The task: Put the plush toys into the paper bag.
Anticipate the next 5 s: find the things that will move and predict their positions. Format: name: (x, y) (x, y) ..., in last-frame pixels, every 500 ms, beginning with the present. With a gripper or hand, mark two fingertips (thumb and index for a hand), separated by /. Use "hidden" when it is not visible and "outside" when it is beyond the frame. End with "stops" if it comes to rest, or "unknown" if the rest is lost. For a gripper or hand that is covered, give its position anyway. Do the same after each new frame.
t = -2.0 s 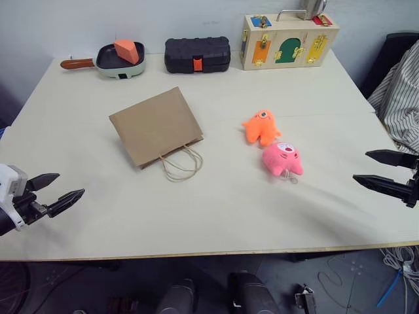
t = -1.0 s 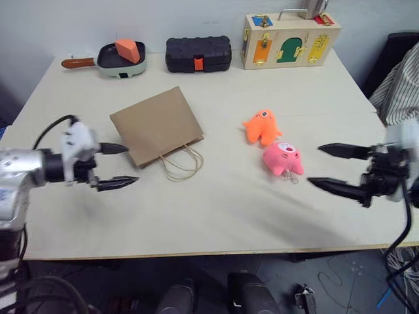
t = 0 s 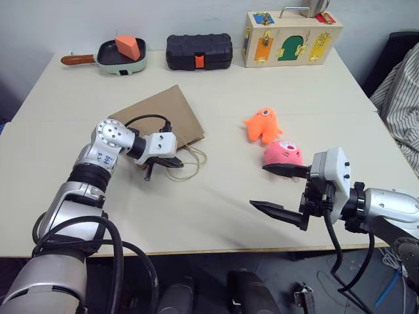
brown paper bag: (157, 126) (170, 135) (181, 152) (184, 164) (182, 164) (173, 179) (173, 179) (170, 179) (164, 183) (160, 182) (169, 179)
pink plush toy: (283, 157) (282, 156) (278, 155) (274, 154) (273, 154) (271, 154) (269, 153) (268, 153) (264, 153) (264, 153) (268, 153)
orange plush toy: (263, 126) (262, 125) (258, 125) (253, 124) (252, 124) (249, 124) (248, 124) (246, 123) (242, 123) (242, 123) (247, 124)
left gripper: (183, 164)/(183, 166) (203, 149)/(204, 152) (225, 148)/(226, 152) (238, 155)/(238, 158) (228, 121)/(228, 125) (225, 144)/(225, 148) (227, 162)/(226, 166) (227, 163)/(226, 167) (228, 159)/(228, 163) (229, 155)/(228, 159) (227, 134)/(226, 139)
right gripper: (262, 167)/(249, 201) (256, 167)/(248, 186) (225, 168)/(225, 171) (186, 172)/(185, 175) (191, 180)/(190, 183) (185, 185)/(185, 189) (180, 191)/(181, 194) (176, 189)/(177, 193) (168, 187)/(168, 191) (158, 185)/(158, 189) (164, 176)/(163, 180)

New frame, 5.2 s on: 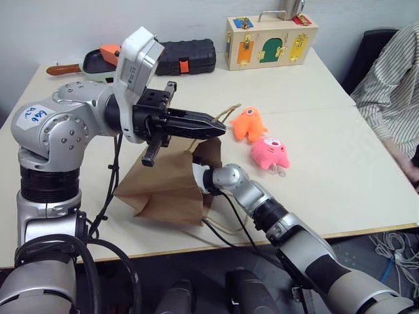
brown paper bag: (172, 178) (172, 177) (170, 173) (172, 174) (173, 174) (173, 174) (172, 173) (168, 173) (159, 178) stops
pink plush toy: (270, 153) (269, 153) (267, 152) (272, 154) (273, 154) (254, 160) (210, 171) (189, 174) (178, 181) (181, 184) (181, 183)
orange plush toy: (249, 124) (247, 124) (245, 124) (251, 124) (253, 124) (252, 124) (252, 124) (249, 124) (244, 123) (241, 123) (239, 123)
left gripper: (226, 128)/(225, 132) (223, 144)/(222, 149) (220, 160)/(219, 164) (219, 159)/(218, 163) (217, 159)/(216, 163) (219, 157)/(218, 161) (223, 155)/(222, 158) (223, 154)/(222, 158) (222, 155)/(222, 159) (220, 155)/(220, 159) (216, 154)/(216, 158)
right gripper: (166, 173)/(165, 177) (179, 174)/(178, 177) (196, 174)/(196, 177) (239, 156)/(232, 166) (269, 143)/(258, 158) (252, 156)/(247, 165) (214, 162)/(208, 176) (185, 169)/(183, 178) (172, 175)/(172, 185) (180, 168)/(181, 184) (202, 147)/(201, 159)

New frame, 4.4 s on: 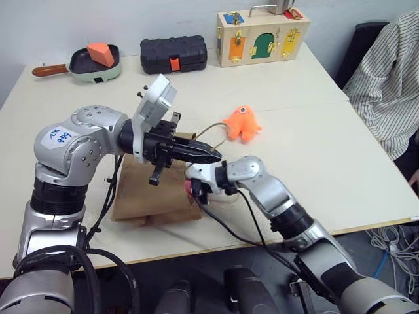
orange plush toy: (242, 123) (239, 123) (237, 122) (234, 122) (233, 122) (234, 122) (230, 126) (217, 150) (186, 176) (175, 181) (179, 181)
left gripper: (221, 155)/(221, 159) (217, 154)/(217, 158) (213, 154)/(213, 157) (211, 153)/(210, 157) (212, 151)/(212, 155) (213, 150)/(213, 154) (212, 152)/(212, 156) stops
right gripper: (176, 172)/(177, 188) (198, 151)/(197, 164) (219, 130)/(217, 140) (236, 119)/(235, 123) (247, 117)/(245, 120) (238, 115)/(233, 123) (234, 127)/(232, 133) (222, 147)/(220, 153) (182, 168)/(180, 174) (168, 173)/(168, 180) (201, 175)/(199, 191)
human hand: (409, 184)/(418, 198) (407, 182)/(417, 198) (405, 181)/(416, 198) (401, 178)/(413, 196) (401, 178)/(412, 195) (402, 178)/(414, 196) (401, 178)/(413, 195) (404, 180)/(416, 198) outside (407, 183)/(418, 198) outside

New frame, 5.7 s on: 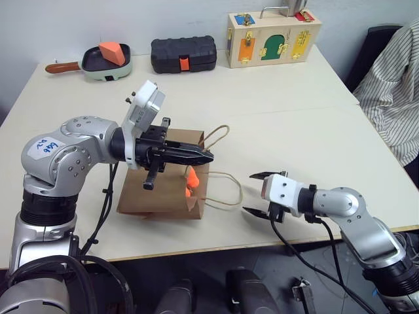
brown paper bag: (165, 175) (166, 177) (163, 177) (168, 174) (202, 156) (204, 147) (199, 143) (200, 143) (204, 142) stops
pink plush toy: hidden hidden hidden hidden (221, 162) (213, 153) (208, 147) (210, 147) (214, 145) hidden hidden
orange plush toy: (185, 181) (185, 183) (183, 183) (186, 181) (203, 159) (200, 145) (196, 139) (197, 140) (201, 139) (199, 137) (200, 135)
left gripper: (213, 156)/(213, 160) (211, 158)/(210, 162) (210, 158)/(209, 162) (210, 157)/(209, 161) (215, 128)/(215, 131) (207, 114)/(207, 118) (187, 103)/(191, 115) (142, 110)/(156, 137) (142, 139)/(166, 160) (169, 141)/(190, 164) (183, 140)/(201, 160)
right gripper: (249, 177)/(242, 207) (250, 201)/(239, 217) (228, 192)/(224, 196) (235, 186)/(234, 188) (258, 120)/(257, 123) (254, 115)/(253, 118) (250, 114)/(245, 124) (273, 118)/(268, 139) (212, 167)/(211, 170) (206, 161)/(206, 164) (202, 158)/(201, 160)

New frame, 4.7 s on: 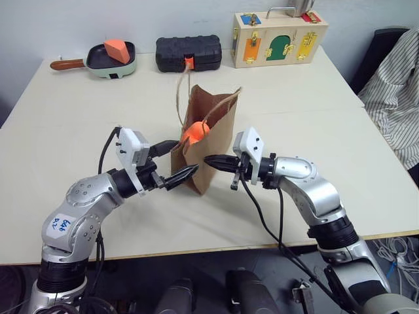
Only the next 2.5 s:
brown paper bag: (204, 140) (206, 139) (211, 139) (219, 152) (228, 166) (231, 171)
orange plush toy: (198, 136) (202, 135) (209, 133) (219, 147) (228, 161) (232, 166)
left gripper: (179, 142)/(199, 166) (186, 139)/(203, 156) (193, 148)/(195, 150) (187, 154)/(187, 161) (180, 159)/(179, 172) (161, 160)/(158, 181)
right gripper: (204, 158)/(204, 161) (200, 157)/(199, 160) (213, 157)/(212, 160) (255, 161)/(252, 178) (298, 165)/(292, 197) (318, 163)/(312, 200)

